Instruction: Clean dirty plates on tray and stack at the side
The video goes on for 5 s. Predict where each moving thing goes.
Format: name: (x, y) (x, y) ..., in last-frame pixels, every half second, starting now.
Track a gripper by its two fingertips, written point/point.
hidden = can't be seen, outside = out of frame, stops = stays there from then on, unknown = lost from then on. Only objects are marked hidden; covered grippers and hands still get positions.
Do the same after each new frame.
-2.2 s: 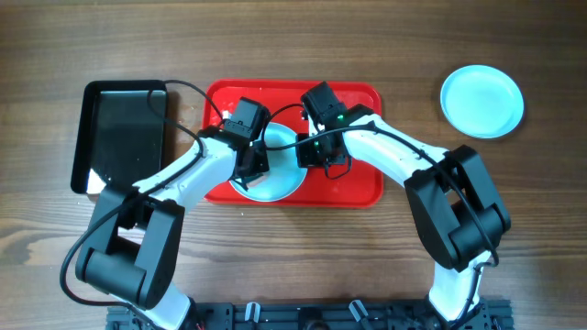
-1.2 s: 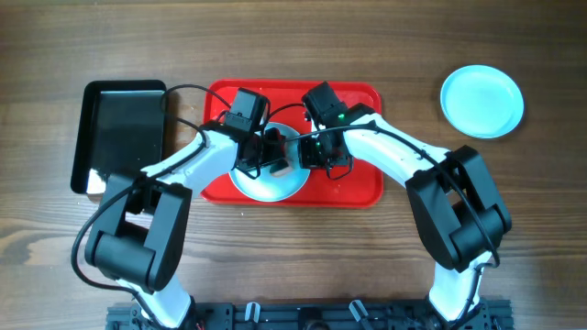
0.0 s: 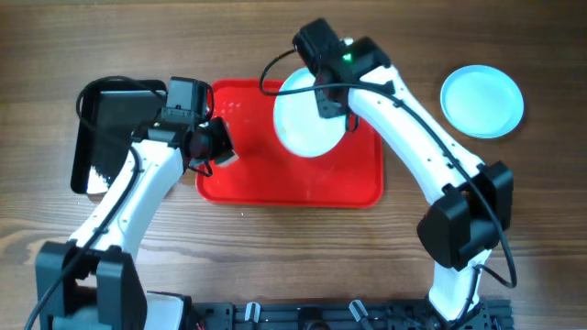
light blue plate: (310, 112) hidden (310, 105) (291, 162) (283, 159) (276, 156) (285, 158) (284, 159) (291, 153) (340, 103) (355, 70)
green and pink sponge: (224, 147) (224, 147) (224, 147) (238, 142) (266, 171) hidden (265, 150) (259, 160) (243, 148) stops
robot's left gripper: (222, 143)/(222, 143) (225, 144)/(225, 144) (225, 144)/(225, 144) (238, 140)/(238, 140) (269, 165)/(269, 165) (236, 149)/(236, 149) (232, 124)/(232, 124) (271, 166)/(271, 166) (229, 121)/(229, 121) (235, 145)/(235, 145) (239, 141)/(239, 141)
robot's right gripper: (349, 101)/(350, 101) (330, 84)/(331, 84) (324, 88)/(325, 87) (327, 147)/(327, 147) (319, 150)/(319, 150) (315, 153)/(315, 153) (325, 152)/(325, 152) (325, 152)/(325, 152) (326, 151)/(326, 151) (387, 83)/(387, 83) (366, 47)/(366, 47)

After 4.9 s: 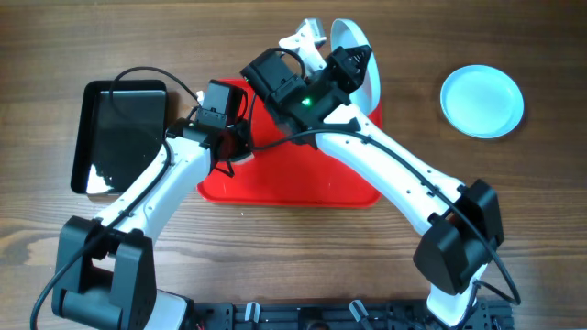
light blue plate: (355, 69) (355, 75) (371, 77) (449, 60) (478, 86) (482, 98) stops
green and pink sponge: (241, 149) (241, 150) (240, 151) (240, 151) (240, 151) (240, 151) (223, 148) (138, 136) (122, 132) stops
robot's left gripper: (239, 141)/(239, 141) (239, 142)/(239, 141) (239, 144)/(239, 144) (238, 144)/(239, 144) (238, 144)/(239, 144) (239, 144)/(239, 144) (220, 132)/(220, 132) (106, 125)/(107, 124) (90, 108)/(120, 88) (92, 138)/(132, 111) (92, 139)/(132, 111)
robot's right gripper: (367, 48)/(368, 48) (364, 48)/(364, 48) (403, 68)/(403, 68) (503, 69)/(503, 69) (527, 107)/(527, 107) (514, 110)/(524, 125) (467, 88)/(474, 124) (365, 107)/(389, 128) (360, 116)/(389, 133) (390, 160)/(431, 170) (398, 164)/(439, 181)

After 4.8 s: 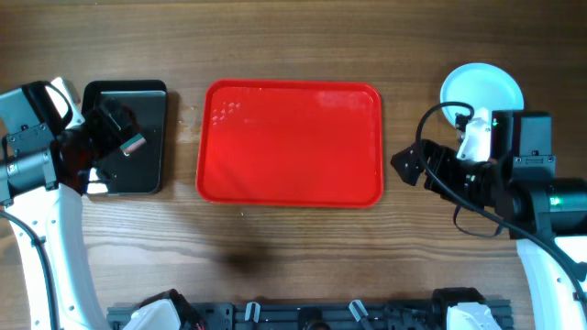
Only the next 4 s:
robot's left gripper: (92, 139)/(132, 111) (92, 139)/(132, 111) (93, 139)/(132, 111) (93, 139)/(132, 111) (93, 139)/(132, 111) (116, 158)/(157, 134) (160, 174)/(204, 173) stops
robot's right gripper: (394, 159)/(433, 177) (395, 167)/(434, 157) (404, 171)/(445, 162) (404, 173)/(455, 164) stops

